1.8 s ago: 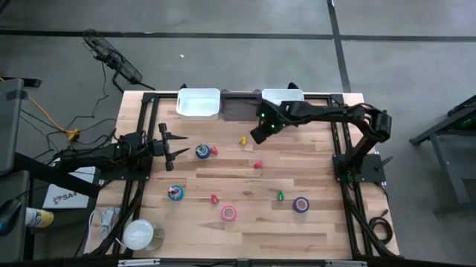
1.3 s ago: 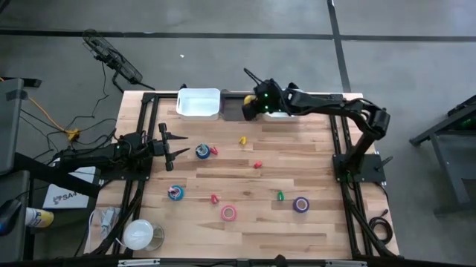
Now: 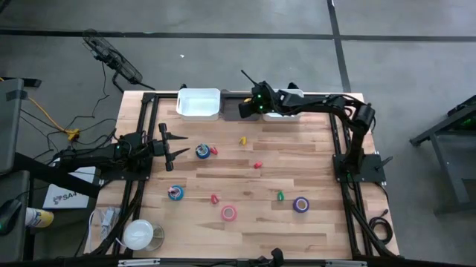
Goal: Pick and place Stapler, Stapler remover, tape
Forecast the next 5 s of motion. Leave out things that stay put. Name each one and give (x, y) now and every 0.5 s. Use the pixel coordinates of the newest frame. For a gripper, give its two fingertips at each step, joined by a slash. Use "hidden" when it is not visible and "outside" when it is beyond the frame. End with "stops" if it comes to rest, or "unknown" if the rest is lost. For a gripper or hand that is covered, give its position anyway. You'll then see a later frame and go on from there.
yellow tape roll: (249, 103) hidden hidden (245, 112) stops
robot's right gripper: (246, 106)/(247, 106) (246, 107)/(248, 107) (248, 109)/(250, 109) (248, 108)/(252, 106) (249, 126)/(254, 122) (262, 157)/(267, 153) (288, 180)/(293, 174) (294, 191)/(297, 184) (305, 200)/(306, 191) (305, 201)/(305, 193) (299, 204)/(299, 197)

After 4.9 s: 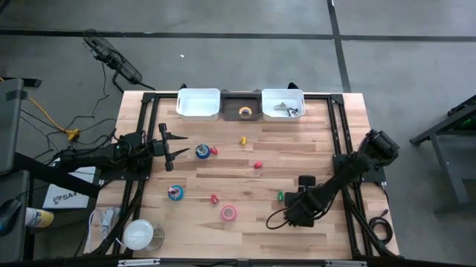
robot's right gripper: (302, 203)/(302, 196) (297, 202)/(298, 197) (297, 201)/(297, 201) (281, 185)/(282, 184) (254, 140)/(254, 140) (252, 104)/(252, 104) (244, 93)/(244, 93) (242, 93)/(242, 93) (248, 106)/(248, 106) (249, 109)/(249, 109) (248, 110)/(250, 109)

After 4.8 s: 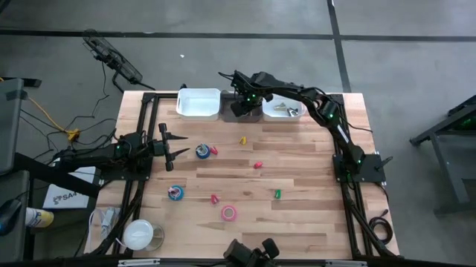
robot's right gripper: (248, 110)/(250, 110) (248, 106)/(251, 105) (248, 111)/(253, 106) (258, 137)/(261, 128) (265, 153)/(267, 144) (264, 157)/(264, 149) (263, 164)/(262, 156) (259, 168)/(256, 160) (259, 169)/(256, 161) (257, 171)/(255, 164) (254, 168)/(253, 166)

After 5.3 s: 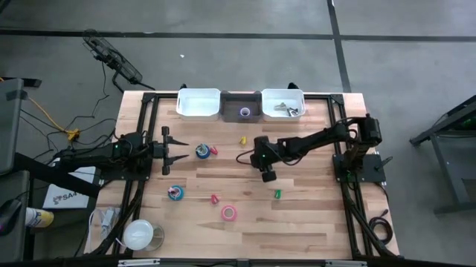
small red stapler: hidden hidden hidden hidden (245, 159) (232, 151) (227, 145) stops
robot's left gripper: (189, 145)/(189, 155) (189, 145)/(189, 154) (189, 145)/(189, 154) (189, 145)/(189, 154) (190, 144)/(190, 153) (198, 143)/(198, 153) (218, 141)/(217, 151) (229, 140)/(228, 150) stops
robot's right gripper: (254, 166)/(253, 160) (260, 167)/(257, 157) (261, 169)/(258, 161) (262, 167)/(261, 165) (249, 163)/(249, 161) (228, 152)/(228, 149) (226, 148)/(227, 145) stops

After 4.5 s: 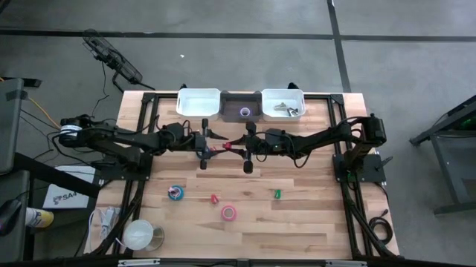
small red stapler: (227, 145) (227, 145) (227, 145) (228, 145) (225, 135) (208, 113) hidden (193, 108) hidden hidden hidden
robot's left gripper: (229, 139)/(229, 149) (229, 141)/(229, 147) (230, 143)/(230, 147) (230, 143)/(230, 147) (228, 133)/(228, 136) (209, 107)/(210, 109) (195, 101)/(197, 103) (193, 104)/(195, 107) (196, 105)/(201, 111) (203, 118)/(203, 127) (203, 128)/(200, 137)
robot's right gripper: (226, 148)/(227, 145) (226, 148)/(227, 145) (227, 148)/(227, 146) (227, 148)/(228, 142) (238, 147)/(241, 141) (242, 149)/(244, 143) (242, 149)/(244, 143) (242, 149)/(244, 143) (240, 154)/(243, 147) stops

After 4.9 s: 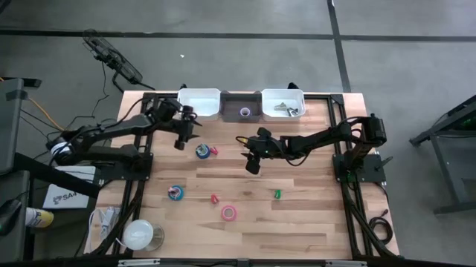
robot's left gripper: (203, 126)/(200, 135) (199, 131)/(194, 139) (201, 135)/(196, 144) (201, 130)/(201, 143) (198, 140)/(201, 151) (197, 143)/(201, 151) (197, 144)/(201, 151) (200, 145)/(204, 152) (198, 147)/(202, 153) (200, 149)/(201, 152) (201, 150)/(201, 150)

